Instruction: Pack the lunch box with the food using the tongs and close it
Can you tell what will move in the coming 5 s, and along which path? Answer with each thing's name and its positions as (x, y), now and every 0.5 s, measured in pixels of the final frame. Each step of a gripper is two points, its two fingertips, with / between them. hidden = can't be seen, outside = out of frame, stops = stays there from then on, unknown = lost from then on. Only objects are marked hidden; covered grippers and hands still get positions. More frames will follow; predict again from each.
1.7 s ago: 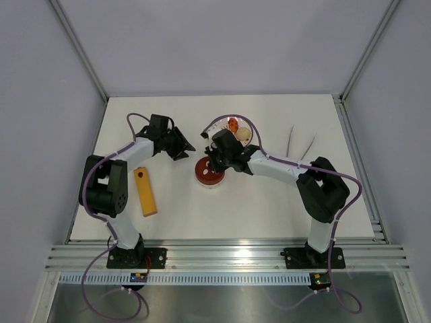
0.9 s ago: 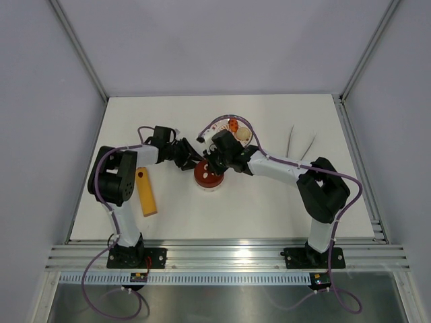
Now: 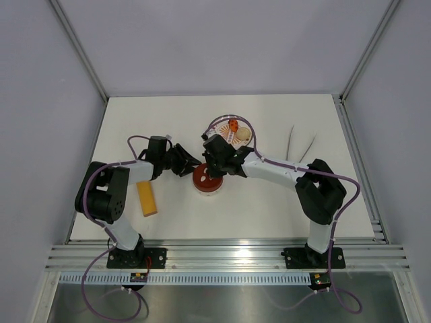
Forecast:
round lunch box with dark red lid: (208, 179) (212, 174) (215, 171) stops
robot's left gripper: (197, 169)/(201, 163) (194, 169)/(198, 163) (187, 174)/(195, 166) (181, 165)/(189, 158) (179, 165)/(188, 159) (179, 165)/(188, 159) (180, 165)/(189, 159) (194, 156)/(201, 150) (201, 162)/(206, 156) (199, 165)/(204, 159) (193, 168)/(199, 162)
robot's right gripper: (211, 173)/(211, 173) (214, 169)/(214, 169) (213, 166)/(221, 166) (211, 162)/(222, 162) (207, 167)/(220, 165) (206, 165)/(222, 161) (212, 165)/(220, 163) (216, 163)/(216, 163) (216, 163)/(216, 163) (219, 163)/(219, 163) (212, 162)/(227, 165)

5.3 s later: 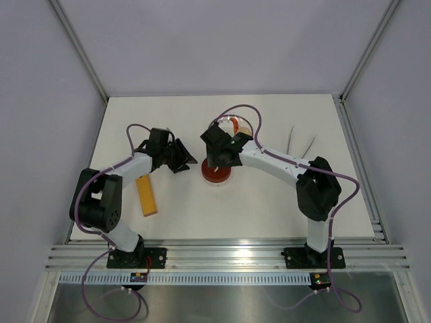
robot's left gripper: (189, 167)/(196, 162) (187, 169)/(194, 164) (187, 168)/(194, 163) (187, 169)/(194, 164) (187, 169)/(194, 164) (187, 169)/(194, 164) (187, 169)/(194, 164) (186, 169)/(193, 163) (168, 165)/(187, 156) (147, 169)/(170, 162) (145, 172)/(168, 165)
robot's right gripper: (214, 163)/(231, 162) (214, 168)/(230, 161) (207, 167)/(222, 161) (207, 167)/(221, 162) (210, 168)/(223, 163) (212, 170)/(225, 164) (210, 171)/(223, 165) (208, 165)/(225, 158) (245, 166)/(269, 164) (264, 185)/(288, 189) (265, 187)/(289, 191)

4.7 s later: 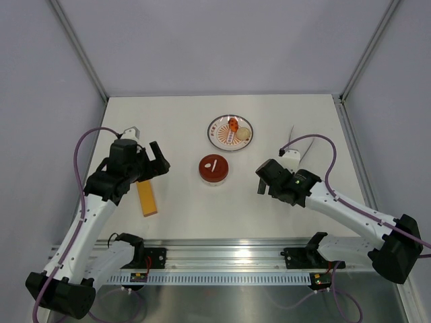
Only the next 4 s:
robot's right gripper: (266, 187)/(290, 191) (264, 186)/(287, 191) (216, 155)/(236, 155) (208, 164)/(214, 163) (213, 165)/(216, 165) (208, 157)/(210, 156) (218, 161)/(219, 161) (240, 148)/(264, 150) (266, 171)/(290, 176)

